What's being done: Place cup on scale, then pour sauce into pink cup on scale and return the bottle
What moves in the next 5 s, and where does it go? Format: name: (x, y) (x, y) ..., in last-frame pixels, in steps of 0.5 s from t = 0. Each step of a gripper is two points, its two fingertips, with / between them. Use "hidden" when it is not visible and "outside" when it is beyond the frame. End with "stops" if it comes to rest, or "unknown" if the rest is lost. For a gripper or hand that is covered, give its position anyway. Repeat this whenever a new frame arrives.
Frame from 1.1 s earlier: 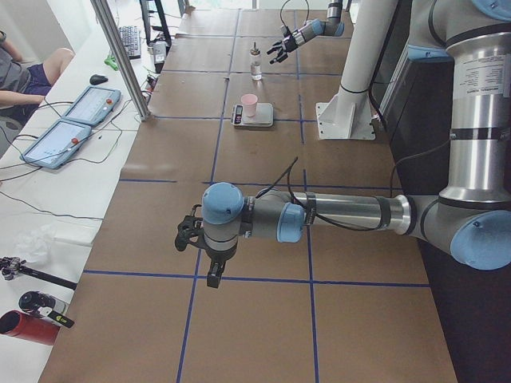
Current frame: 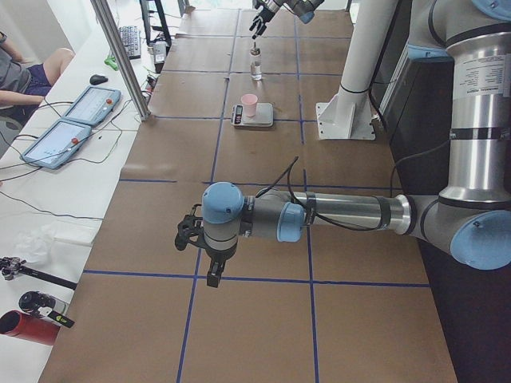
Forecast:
robot's left gripper: (216, 281)/(225, 252) (216, 280)/(225, 251) (216, 280)/(225, 252) (215, 281)/(225, 252) (215, 281)/(225, 252) (215, 280)/(224, 251) (217, 278)/(226, 249) (220, 272)/(229, 243) stops
robot's right gripper: (254, 41)/(251, 33) (244, 23)/(242, 15) (240, 4)/outside (254, 6)/outside (257, 8)/outside (256, 9)/(255, 1) stops

